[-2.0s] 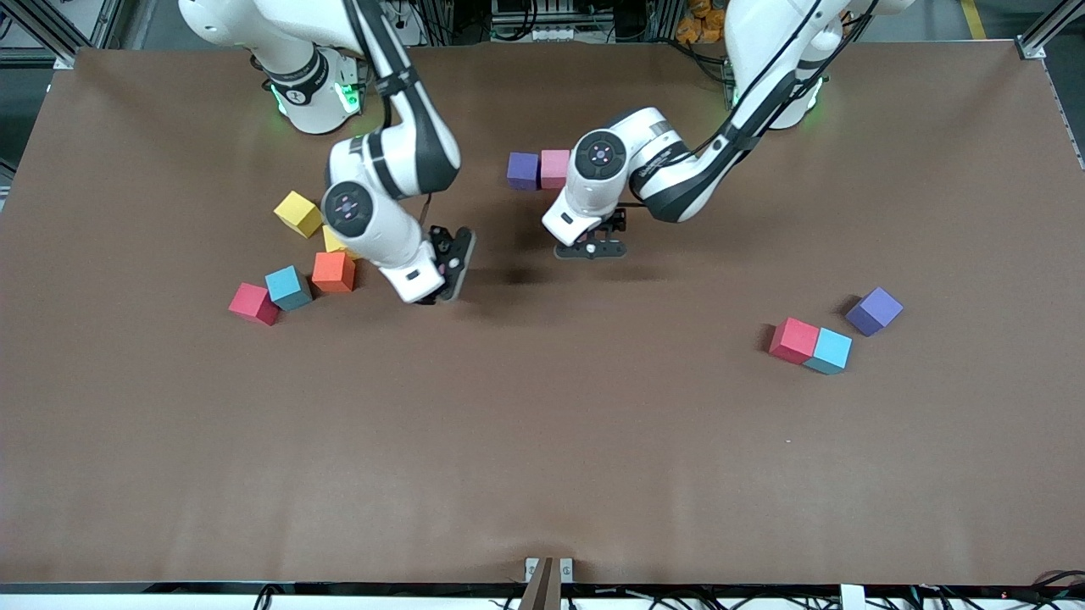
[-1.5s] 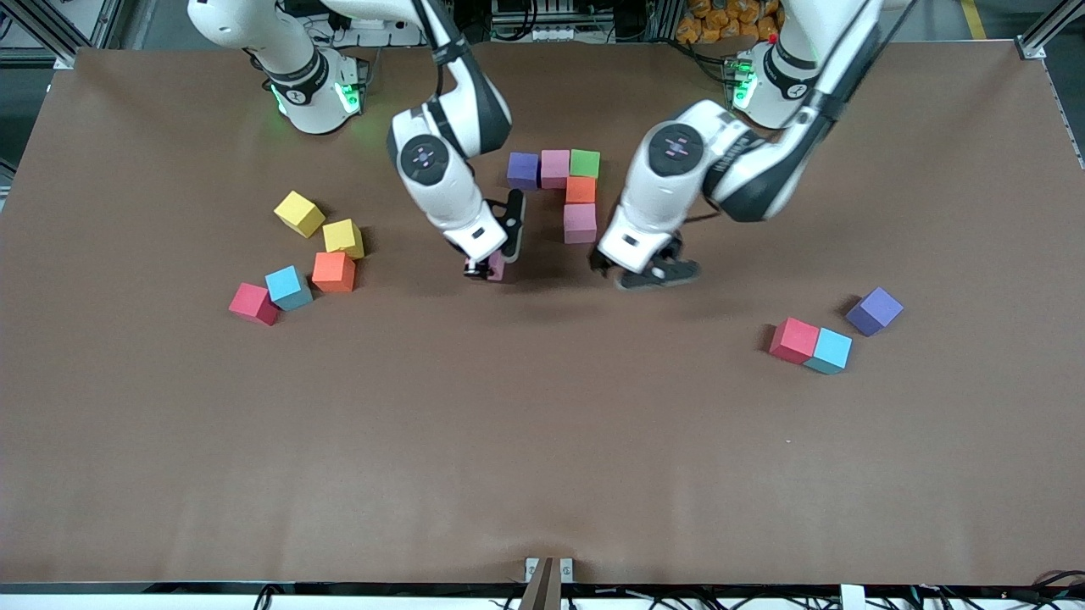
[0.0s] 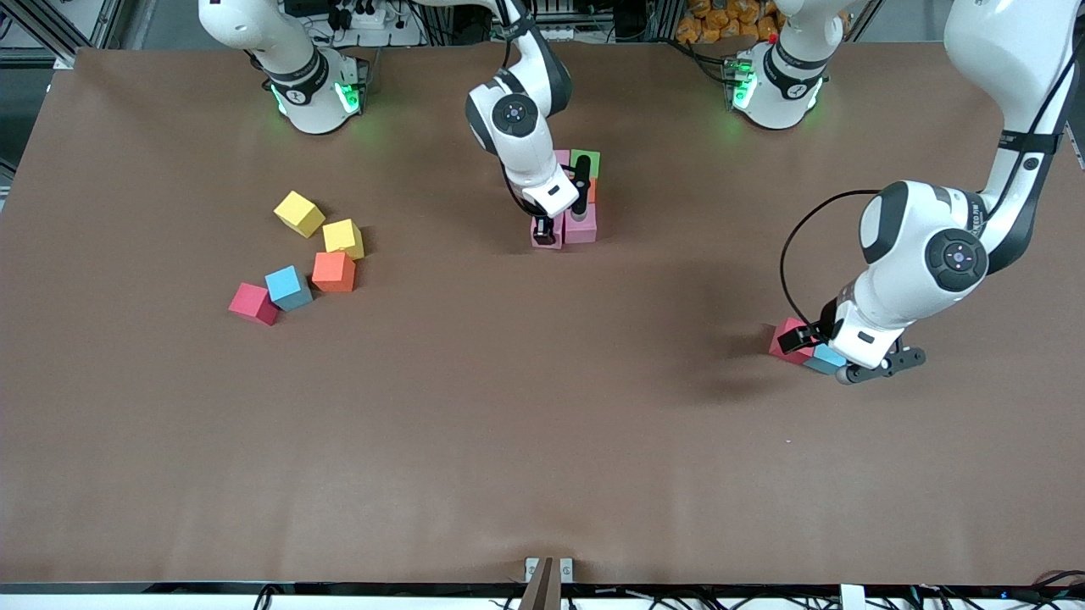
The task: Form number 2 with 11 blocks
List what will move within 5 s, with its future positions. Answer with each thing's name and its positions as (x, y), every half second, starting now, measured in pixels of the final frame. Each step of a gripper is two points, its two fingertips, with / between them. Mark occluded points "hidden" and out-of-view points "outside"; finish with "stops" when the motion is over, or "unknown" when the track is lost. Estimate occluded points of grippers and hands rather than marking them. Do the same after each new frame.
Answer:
red block: (793, 341) (793, 341) (793, 341) (793, 341) (792, 342) (792, 342) (792, 341) (782, 341) (735, 329) (654, 297) (572, 265)
robot's left gripper: (786, 350)/(831, 337) (780, 351)/(805, 315) (784, 355)/(801, 314) (793, 355)/(808, 314) (796, 353)/(813, 314) (794, 356)/(812, 317) (786, 357)/(802, 321) (785, 354)/(798, 331) (734, 353)/(743, 328) (657, 323)/(664, 295) (571, 281)/(572, 251)
robot's right gripper: (550, 241)/(553, 218) (555, 237)/(558, 215) (554, 239)/(557, 212) (548, 243)/(554, 207) (543, 242)/(552, 203) (473, 278)/(492, 238) (369, 300)/(394, 260) (300, 314)/(326, 275) (279, 299)/(310, 270) (277, 297)/(310, 272) (265, 303)/(300, 279)

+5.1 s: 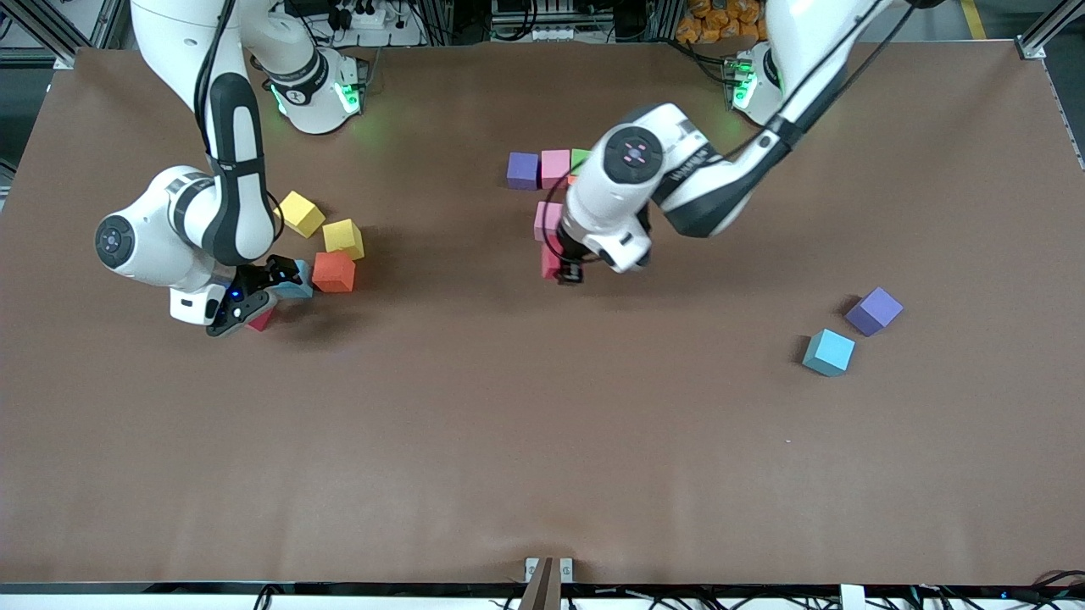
red block: (558, 259) (522, 230) (505, 218) (502, 215) (504, 217) (506, 224) (510, 225) stops
light blue block: (292, 281) (292, 280) (292, 280) (292, 280) (292, 280) (292, 284) (279, 307) (307, 312) (337, 305) (355, 303) (373, 301)
robot's left gripper: (560, 275)/(560, 244) (516, 237)/(516, 208) (504, 229)/(502, 201) (501, 224)/(500, 198) (504, 229)/(503, 203) (506, 236)/(505, 211) (510, 237)/(511, 213) (513, 236)/(514, 212) (514, 235)/(516, 212) (517, 236)/(519, 212) (525, 245)/(528, 208)
robot's right gripper: (263, 304)/(298, 280) (257, 303)/(293, 281) (268, 282)/(305, 272) (269, 278)/(304, 275) (276, 274)/(310, 274) (289, 276)/(310, 276) (271, 303)/(294, 298) (298, 309)/(321, 301) (328, 302)/(351, 294) (342, 303)/(365, 296) (369, 295)/(393, 289)

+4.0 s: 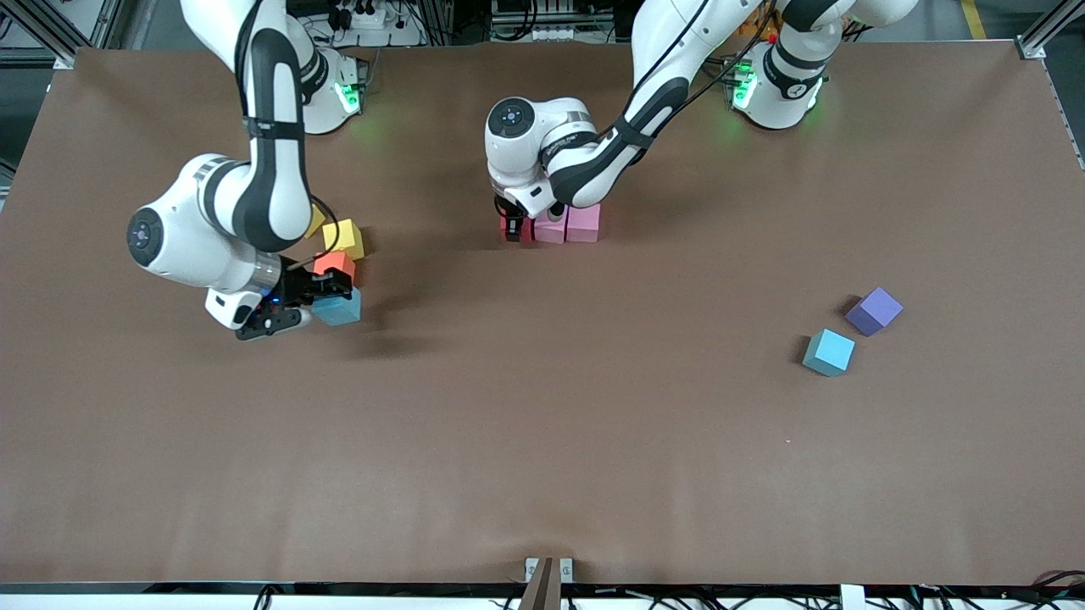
light blue block: (337, 305) (355, 303) (373, 301) (388, 298) (402, 295) (415, 292) (443, 282) (477, 270) (505, 259) stops
robot's left gripper: (515, 235)/(516, 212) (517, 236)/(519, 212) (525, 245)/(528, 208) (523, 244)/(526, 207) (523, 241)/(526, 204) (524, 237)/(528, 200) (528, 235)/(531, 197) (556, 247)/(560, 206) (609, 291)/(618, 247) (678, 333)/(698, 289) (711, 351)/(737, 310)
robot's right gripper: (329, 302)/(352, 294) (342, 303)/(366, 296) (369, 294)/(393, 289) (372, 292)/(397, 288) (403, 285)/(428, 282) (407, 283)/(432, 281) (430, 279)/(456, 278) (479, 259)/(504, 261) (496, 250)/(520, 252) stops

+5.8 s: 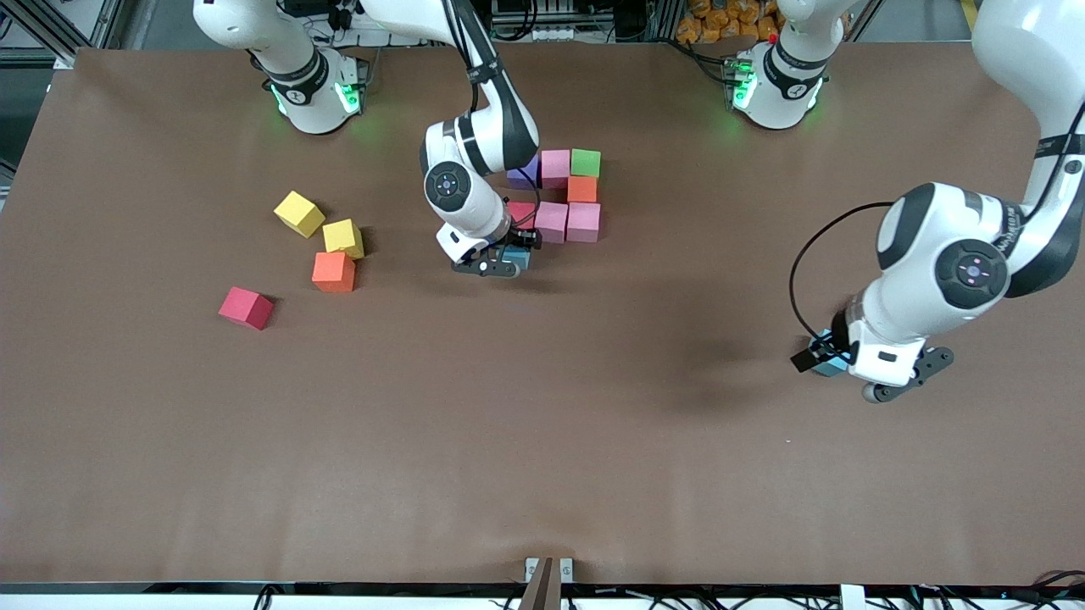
light blue block: (827, 352) (827, 352) (827, 352) (827, 352) (827, 352) (826, 353) (819, 359) (791, 367) (692, 359) hidden hidden
robot's left gripper: (801, 362)/(844, 337) (839, 361)/(888, 347) (839, 356)/(891, 360) (826, 347)/(874, 360) (819, 346)/(866, 362) (811, 344)/(857, 361) (817, 348)/(849, 360) (782, 363)/(809, 370) (682, 355)/(710, 360) (603, 336)/(630, 337) (562, 320)/(588, 318)
robot's right gripper: (503, 245)/(529, 247) (504, 238)/(543, 246) (479, 254)/(520, 260) (397, 285)/(441, 280) (338, 294)/(382, 286) (306, 279)/(348, 274) (297, 276)/(338, 274) (303, 274)/(343, 273) (306, 275)/(347, 274) (309, 270)/(348, 271) (318, 268)/(348, 269)

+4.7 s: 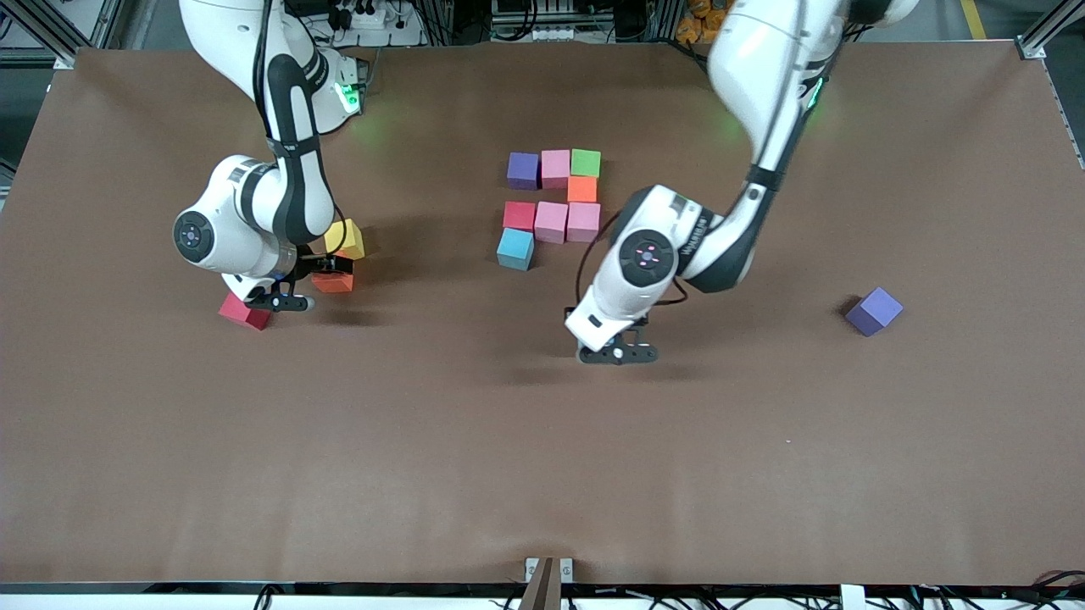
orange block: (334, 271) (335, 275) (332, 290) (327, 312) (323, 332) (327, 333) (312, 339) stops
robot's left gripper: (583, 330)/(610, 330) (552, 316)/(578, 315) (523, 305)/(549, 305) (507, 295)/(532, 296) (498, 286)/(523, 287) (497, 284)/(522, 285) (501, 279)/(526, 279) stops
robot's right gripper: (312, 267)/(350, 269) (322, 269)/(345, 269) (332, 282)/(354, 280) (332, 305)/(355, 302) (308, 328)/(332, 324) (310, 331)/(331, 327) (298, 339)/(320, 335) stops

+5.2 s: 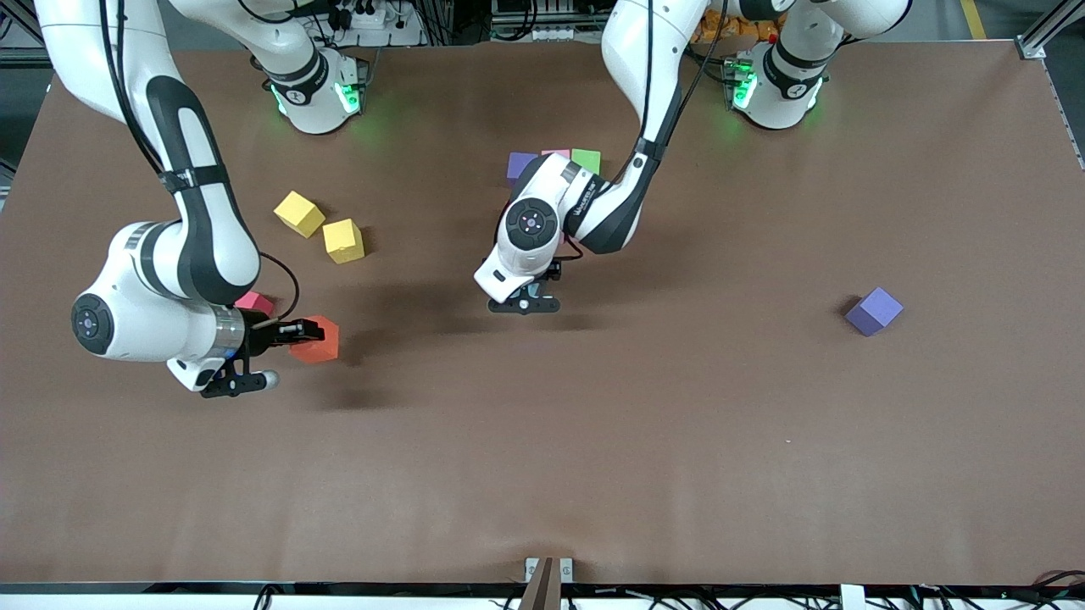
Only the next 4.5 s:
orange block: (314, 339) (336, 337) (358, 336) (440, 315) (509, 295) (527, 290) (544, 284) stops
robot's left gripper: (499, 278)/(538, 278) (492, 280)/(537, 281) (540, 303)/(590, 297) (680, 338)/(736, 326) (823, 355)/(878, 351) (857, 322)/(906, 316) (858, 307)/(903, 293) (878, 310)/(920, 292) (878, 336)/(915, 311) (871, 331)/(906, 305)
robot's right gripper: (299, 339)/(321, 335) (299, 339)/(321, 334) (317, 340)/(340, 335) (432, 314)/(453, 299) (516, 294)/(531, 273) (560, 295)/(570, 273) (555, 290)/(560, 267) (546, 288)/(551, 265) stops

